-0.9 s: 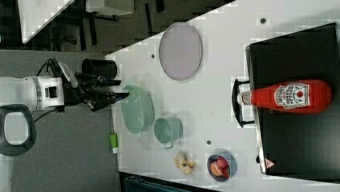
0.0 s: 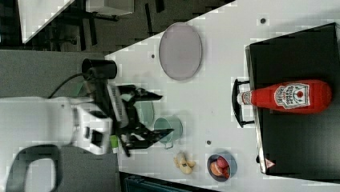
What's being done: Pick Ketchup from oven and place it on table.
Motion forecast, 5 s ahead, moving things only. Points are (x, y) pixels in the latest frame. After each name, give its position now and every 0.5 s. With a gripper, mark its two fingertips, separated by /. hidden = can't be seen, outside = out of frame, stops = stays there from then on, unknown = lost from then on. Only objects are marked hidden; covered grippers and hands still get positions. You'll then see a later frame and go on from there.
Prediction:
red ketchup bottle: (290, 97) (290, 97) (290, 97) (290, 97) (286, 96) (235, 85) (190, 82) (155, 84) (165, 90) (186, 97) (200, 101)
black robot gripper: (163, 97)/(174, 130) (216, 90)/(225, 128) (269, 84)/(276, 126) (293, 85)/(295, 125) (291, 86)/(288, 115) (241, 71)/(241, 102) (193, 69)/(197, 96) (153, 75)/(162, 94) (163, 82)/(172, 99) (185, 89)/(194, 106) (189, 90)/(199, 106)

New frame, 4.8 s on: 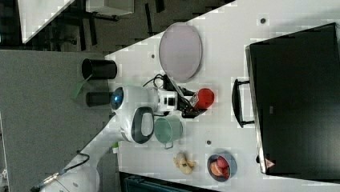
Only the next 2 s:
red ketchup bottle: (198, 101) (204, 100) stops
black robot gripper: (198, 94)/(207, 110) (176, 84)/(186, 102) (130, 72)/(142, 92) (97, 63)/(109, 86) (112, 66)/(124, 89)

